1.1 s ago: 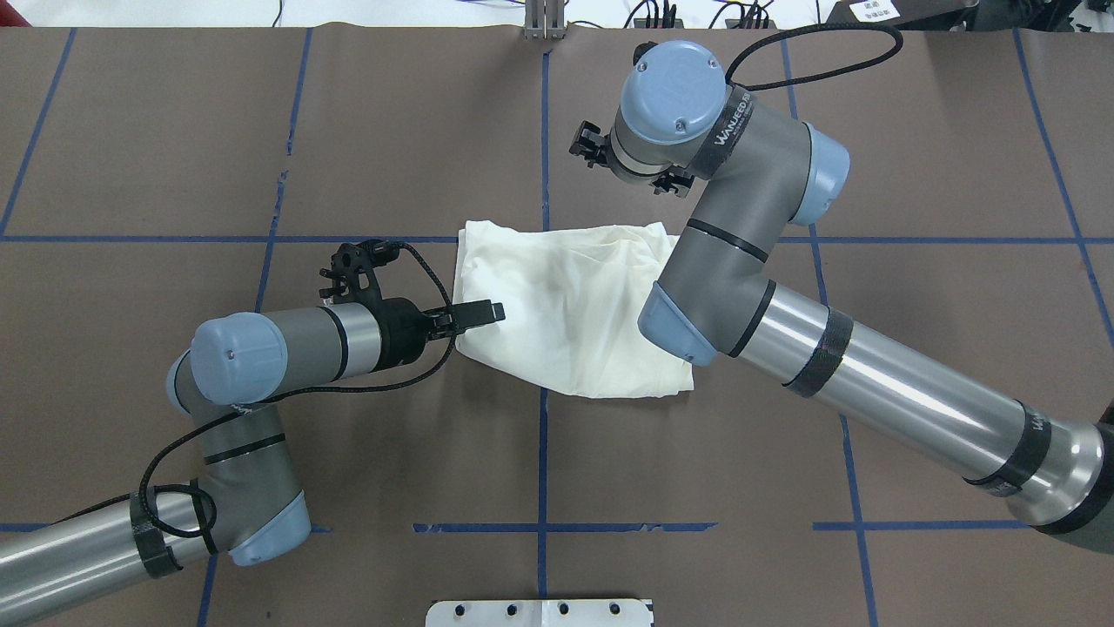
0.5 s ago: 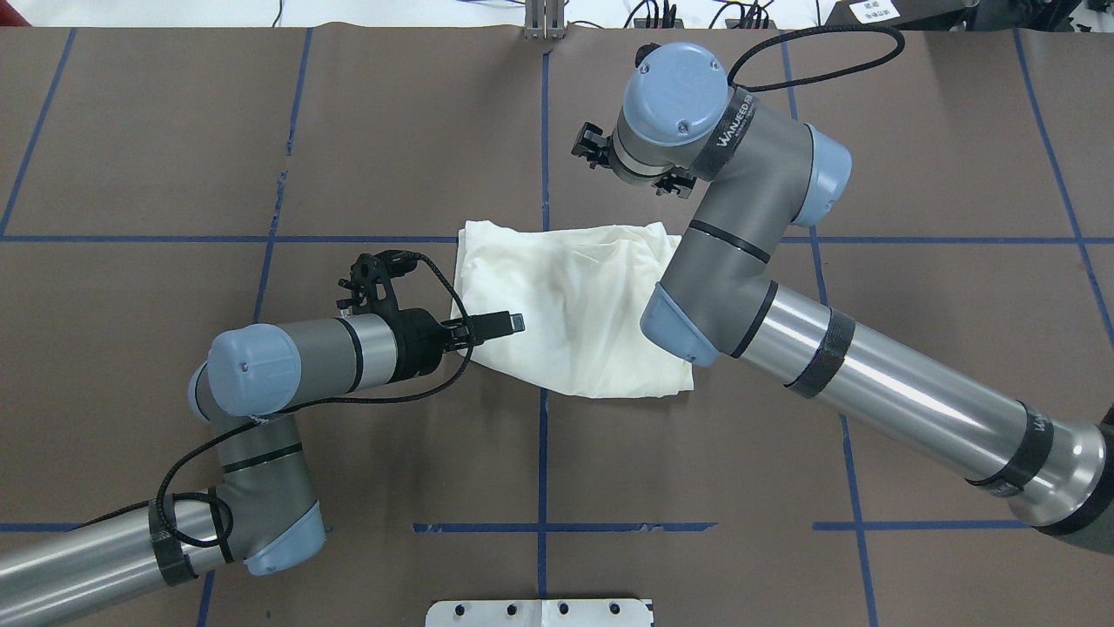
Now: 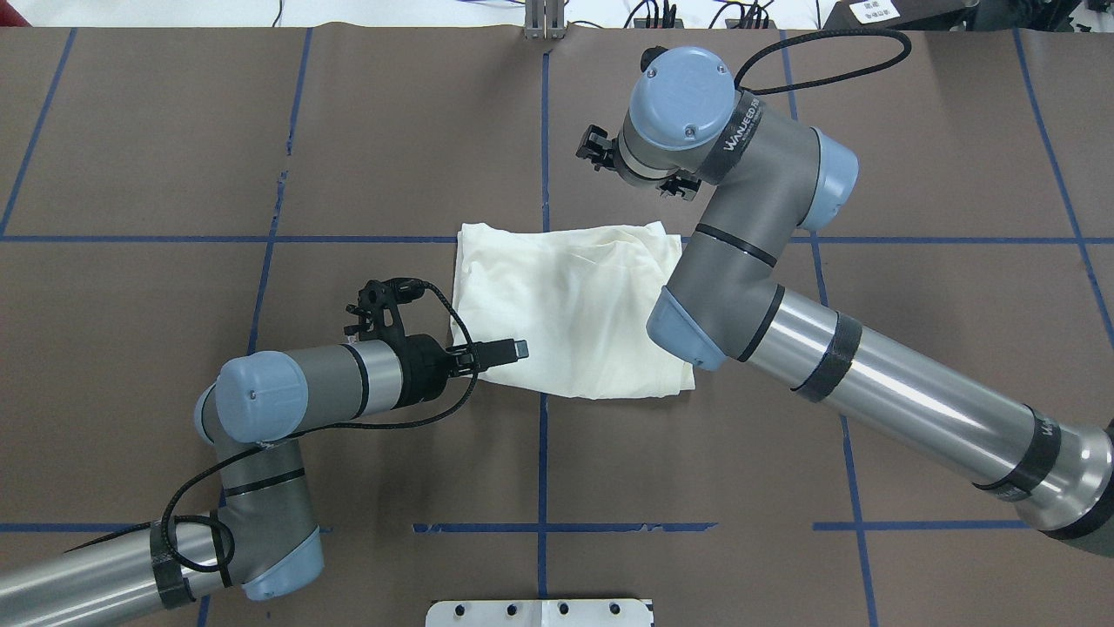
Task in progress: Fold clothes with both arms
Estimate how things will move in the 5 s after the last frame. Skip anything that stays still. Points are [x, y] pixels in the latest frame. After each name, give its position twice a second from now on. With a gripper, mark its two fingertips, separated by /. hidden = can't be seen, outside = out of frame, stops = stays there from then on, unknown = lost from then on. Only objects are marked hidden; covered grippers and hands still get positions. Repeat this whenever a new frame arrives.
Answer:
robot's left gripper: [479, 356]/[526, 348] [469, 364]/[516, 356] [452, 369]/[498, 363] [468, 358]/[515, 352] [470, 361]/[519, 354] [466, 363]/[514, 357] [465, 359]/[513, 352] [462, 343]/[512, 335] [388, 297]/[447, 297] [181, 246]/[248, 270] outside
robot's right gripper: [602, 166]/[662, 190] [607, 169]/[667, 193] [607, 170]/[668, 193] [607, 170]/[668, 193] [606, 170]/[667, 193] [607, 169]/[667, 192] [607, 168]/[668, 191] [617, 166]/[679, 188] [723, 147]/[792, 159] [952, 146]/[1024, 141] outside

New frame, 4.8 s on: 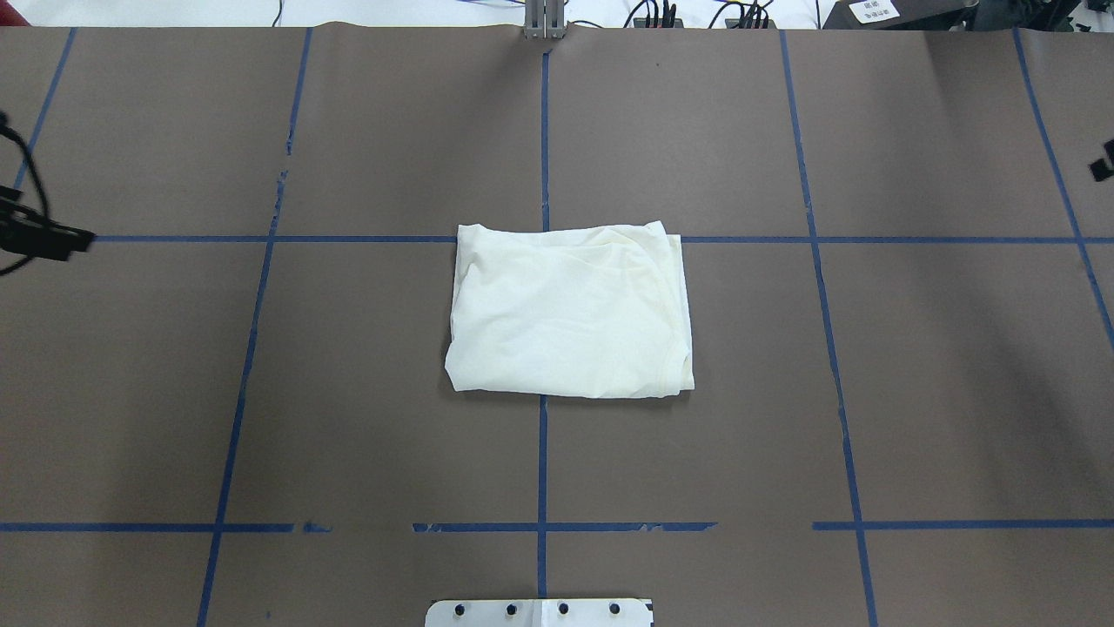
robot's left gripper: [20, 202]/[88, 242] outside outside outside outside outside stops
robot's right gripper: [1095, 174]/outside outside outside outside outside outside outside stops

